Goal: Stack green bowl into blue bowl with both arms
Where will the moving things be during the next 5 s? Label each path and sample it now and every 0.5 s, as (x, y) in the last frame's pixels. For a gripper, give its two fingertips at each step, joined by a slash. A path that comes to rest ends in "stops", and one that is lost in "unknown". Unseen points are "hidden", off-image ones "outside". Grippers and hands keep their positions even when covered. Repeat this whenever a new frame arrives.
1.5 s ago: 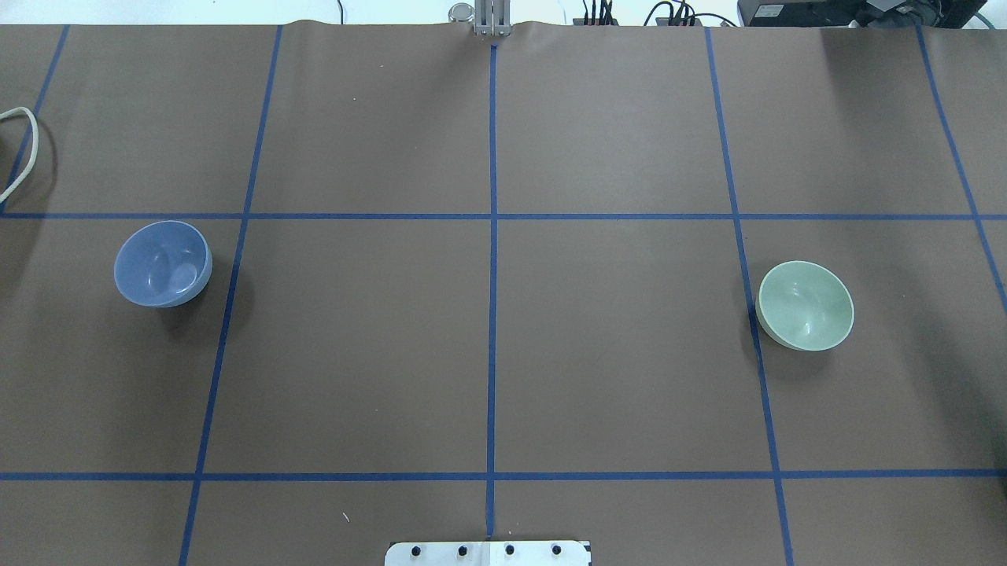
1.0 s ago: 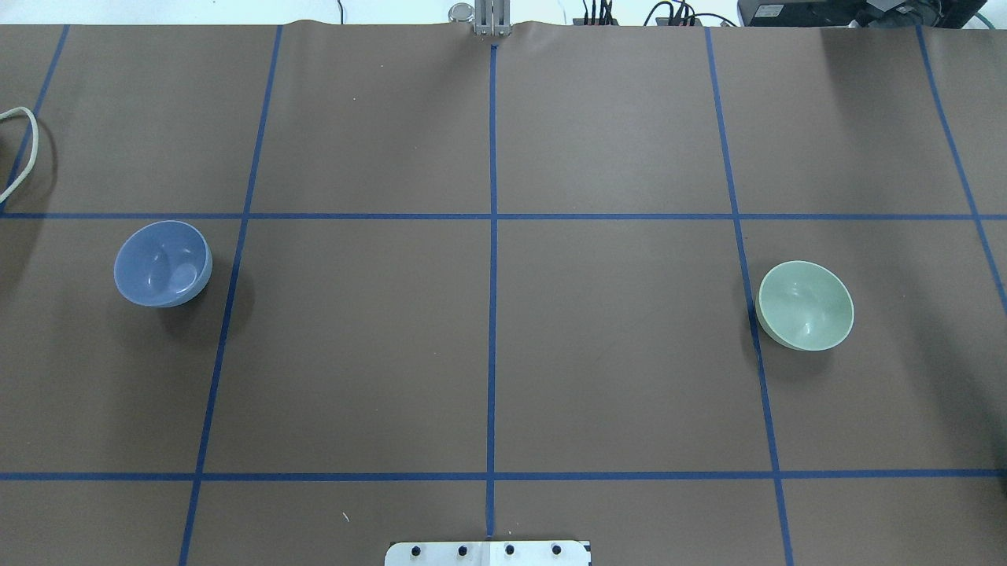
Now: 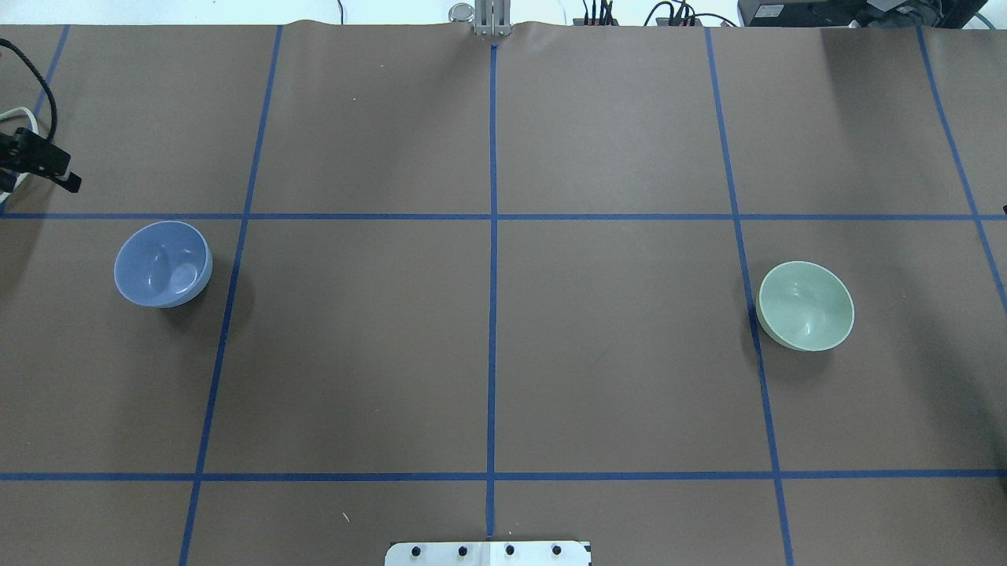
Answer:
blue bowl: (162, 264) (162, 264) (162, 264) (162, 264) (163, 264) (166, 264) (175, 263) (201, 252) (249, 229) (312, 214) (425, 251)
robot's left gripper: (10, 184)/(70, 186) (56, 213)/(114, 212) (66, 244)/(121, 244) (90, 264)/(140, 263) (109, 269)/(142, 268) (120, 271)/(143, 269) (130, 271)/(139, 270) (145, 262)/(148, 261) (178, 247)/(181, 246) (274, 233)/(276, 231) (383, 265)/(386, 263)
robot's right gripper: outside (992, 222)/outside (964, 223)/outside (957, 225)/outside (954, 226)/outside (952, 228)/outside (945, 229)/(1003, 216) (939, 228)/(996, 215) (936, 226)/(993, 214) (921, 211)/(976, 196) (888, 192)/(941, 174)

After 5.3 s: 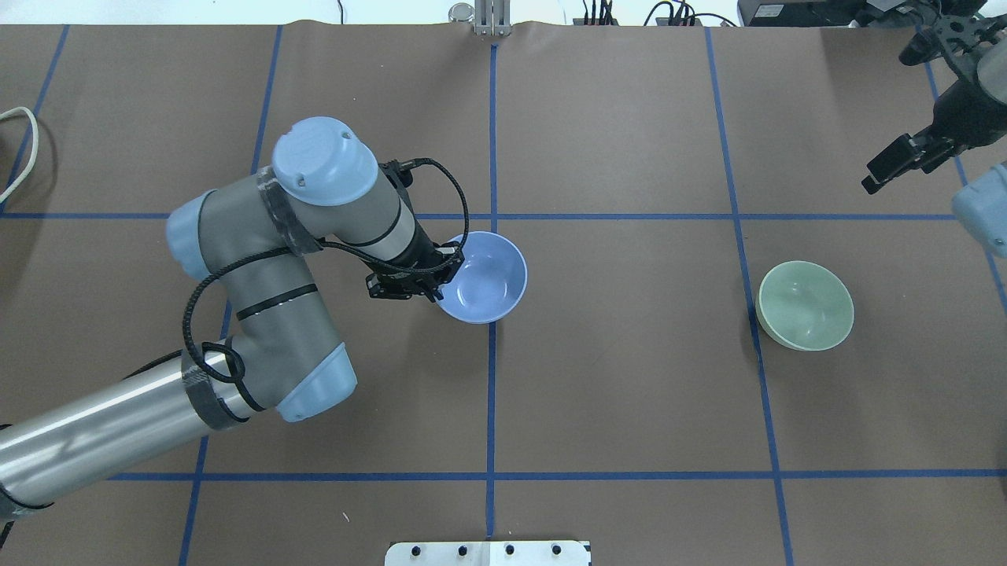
blue bowl: (480, 277) (495, 284) stops
green bowl: (804, 307) (804, 307) (804, 307) (804, 307) (804, 307) (804, 307) (803, 307) (803, 307) (802, 315) (794, 297) (774, 275)
robot's left gripper: (433, 293)/(436, 292) (457, 302)/(459, 301) (451, 304)/(454, 303) (444, 298)/(468, 290) (393, 253)/(449, 232) (367, 226)/(425, 206) (361, 222)/(419, 201) (357, 221)/(415, 201) (352, 223)/(409, 204) (349, 222)/(406, 204) (337, 217)/(395, 200)
robot's right gripper: (867, 190)/(919, 170) (845, 215)/(894, 194) (844, 217)/(893, 197) (841, 224)/(887, 204) (854, 261)/(883, 245) (844, 284)/(877, 266) (831, 305)/(864, 286) (819, 314)/(847, 297) (823, 304)/(826, 302) (821, 299)/(823, 297) (802, 264)/(804, 263)

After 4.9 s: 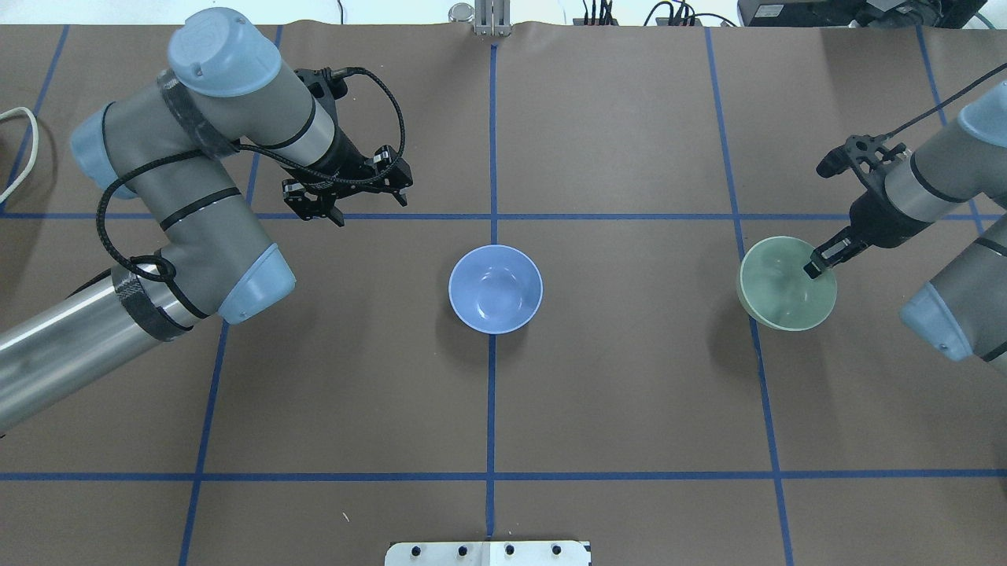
green bowl: (787, 283) (710, 231) (603, 229) (515, 237) (496, 259) (491, 271) (491, 273) (494, 281) stops
robot's left gripper: (342, 219)/(399, 201) (294, 202)/(351, 188) (227, 185)/(284, 178) (183, 186)/(240, 184) (177, 189)/(234, 188) (177, 190)/(233, 189) (177, 191)/(233, 190) (177, 191)/(233, 190) (177, 190)/(233, 189) (175, 187)/(231, 186) (166, 178)/(223, 176)
robot's right gripper: (807, 270)/(809, 269) (741, 227)/(743, 227) (639, 230)/(641, 230) (557, 241)/(560, 241) (531, 263)/(534, 262) (533, 272)/(536, 272) (533, 273)/(536, 272) (531, 274)/(536, 273) (512, 272)/(555, 266) (510, 257)/(566, 248) (518, 228)/(573, 219)

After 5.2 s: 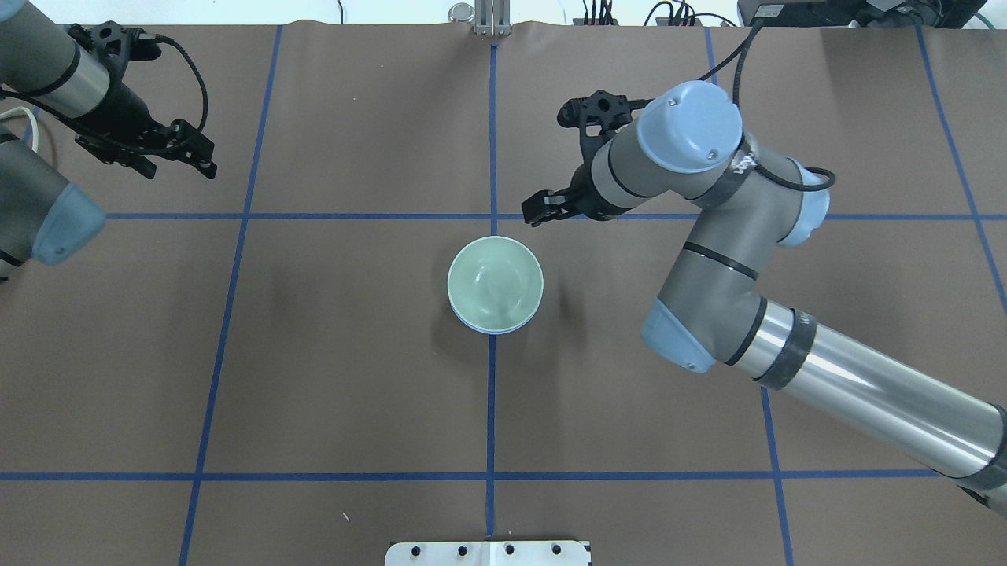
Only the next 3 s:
robot's left gripper: (154, 172)/(211, 173) (75, 147)/(133, 157) outside/(41, 155) outside outside outside outside
robot's right gripper: (535, 221)/(590, 212) (637, 201)/(694, 197) (746, 202)/(809, 195) (888, 225)/(956, 211) (977, 251)/outside outside outside

